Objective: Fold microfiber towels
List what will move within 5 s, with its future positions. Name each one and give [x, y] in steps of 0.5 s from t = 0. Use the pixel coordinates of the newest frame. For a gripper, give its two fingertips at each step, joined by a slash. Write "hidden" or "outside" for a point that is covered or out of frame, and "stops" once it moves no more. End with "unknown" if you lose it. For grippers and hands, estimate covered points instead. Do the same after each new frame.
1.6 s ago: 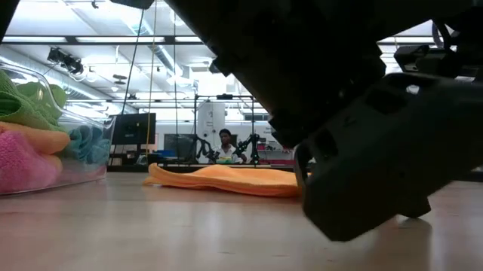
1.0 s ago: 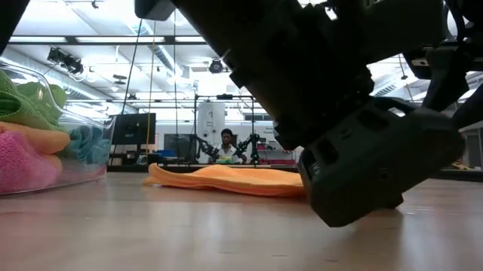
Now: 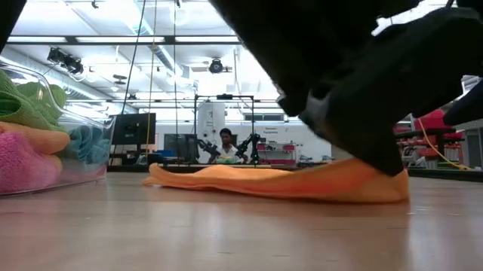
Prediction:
orange microfiber towel: [291, 181] [301, 176] [311, 170] [318, 167] [319, 166] [318, 166] [318, 166] [319, 146] [320, 127] [303, 103] [274, 77]
robot's left gripper: [394, 164]/[395, 164] [392, 138]/[392, 138] [388, 127]/[390, 127] [396, 109]/[396, 109] [370, 116]/[412, 126] [372, 129]/[399, 137] [398, 123]/[399, 124] [389, 88]/[391, 88] [360, 49]/[361, 48] outside outside
robot's right gripper: [441, 123]/[411, 115] [441, 147]/[399, 134] [401, 155]/[368, 142] [380, 157]/[371, 154] [378, 157]/[377, 157] [379, 158]/[378, 157] [382, 158]/[381, 158] [405, 189]/[387, 180] [427, 83]/[394, 83] outside/[420, 6] outside

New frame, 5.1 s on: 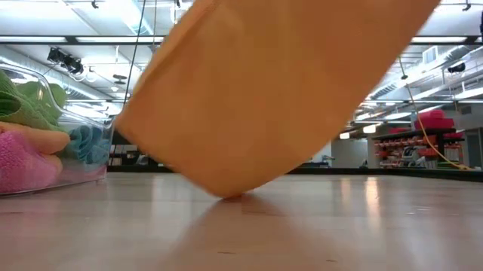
orange microfiber towel: [268, 72] [279, 57] [278, 39] [276, 29] [298, 23] [320, 16] [338, 15] [335, 36] [333, 56] [325, 69] [338, 75]
robot's right gripper: outside outside/[390, 2] outside [380, 12]/outside outside [362, 18]/[352, 10] [359, 25]/[345, 23] outside [449, 3]/[388, 15] [357, 55]/[344, 48] [368, 33]/[374, 24]

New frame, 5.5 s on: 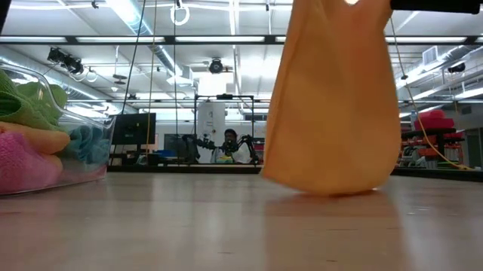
orange microfiber towel: [334, 102] [326, 142] [331, 130] [355, 120] [353, 119] [353, 109] [346, 119] [346, 123] [346, 110] [343, 79] hidden
robot's left gripper: outside [323, 25]/[325, 24] [333, 10]/[334, 9] [333, 10]/[335, 8] [330, 6]/[331, 6] outside outside [318, 24]/[320, 23] [332, 0]/outside outside outside
robot's right gripper: [388, 7]/[391, 1] [372, 57]/[359, 50] [377, 39]/[353, 33] [376, 58]/[348, 57] [425, 109]/[391, 103] [470, 86]/[421, 83] [450, 99]/[416, 94] [454, 112]/[423, 107] [465, 121]/[432, 119] outside/[444, 18] outside

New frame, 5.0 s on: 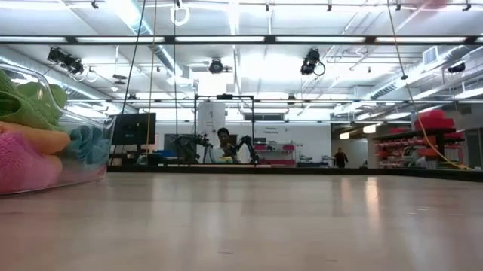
orange microfiber towel: hidden [347, 87] [338, 87] [338, 87] [339, 87] [336, 91] [335, 94] [338, 94] [364, 100] [404, 109] [349, 117]
robot's right gripper: outside outside outside outside outside [383, 3]/[364, 17] [427, 50]/[415, 55] [457, 57]/[442, 61] [481, 37]/[481, 38] outside [350, 39]/[350, 39]

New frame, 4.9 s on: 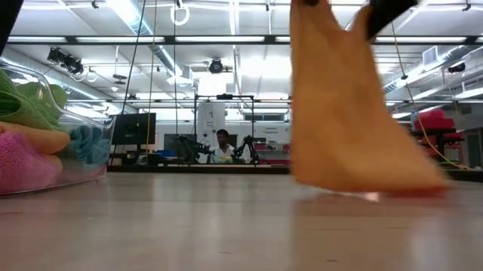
orange microfiber towel: [349, 117] [349, 118] [348, 122] [342, 138] [319, 163] [312, 171] [309, 178] stops
robot's left gripper: outside outside [345, 35]/[346, 34] [307, 84]/[308, 84] [254, 136]/[255, 137] [241, 155]/[244, 156] [223, 146]/[238, 154] [233, 142]/[233, 155] [275, 131]/[274, 142] [274, 155]/[269, 161] [272, 156]/[269, 158]
robot's right gripper: [368, 40]/[368, 39] [345, 37]/[344, 37] [444, 81]/[441, 81] [383, 98]/[382, 98] [340, 134]/[339, 134] [331, 149]/[326, 146] [339, 150]/[329, 145] [348, 143]/[330, 142] [330, 125]/[314, 126] [386, 159]/[370, 163] [444, 171]/[425, 174]

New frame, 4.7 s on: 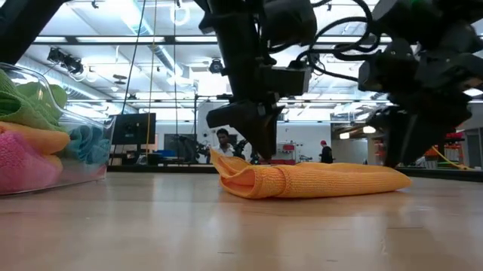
orange microfiber towel: [309, 178] [309, 178] [309, 178] [310, 178] [311, 179] [312, 179] [313, 179] [304, 177] [300, 173] [298, 169] [297, 166]
robot's left gripper: [272, 153]/[268, 157] [288, 144]/[286, 145] [327, 130]/[326, 128] [322, 145]/[321, 140] [318, 164]/[317, 162] [306, 180]/[305, 177] [317, 188]/[317, 187] [300, 152]/[300, 152] [300, 157]/[300, 157] [301, 137]/[300, 137] [303, 136]/[302, 136]
robot's right gripper: [405, 163]/[389, 167] [455, 152]/[432, 156] [435, 96]/[415, 100] [446, 46]/[415, 61] [403, 31]/[387, 42] [405, 38]/[389, 49] [405, 39]/[389, 49] [371, 117]/[368, 122] [349, 141]/[348, 152] [333, 164]/[336, 171] [327, 166]/[327, 172]

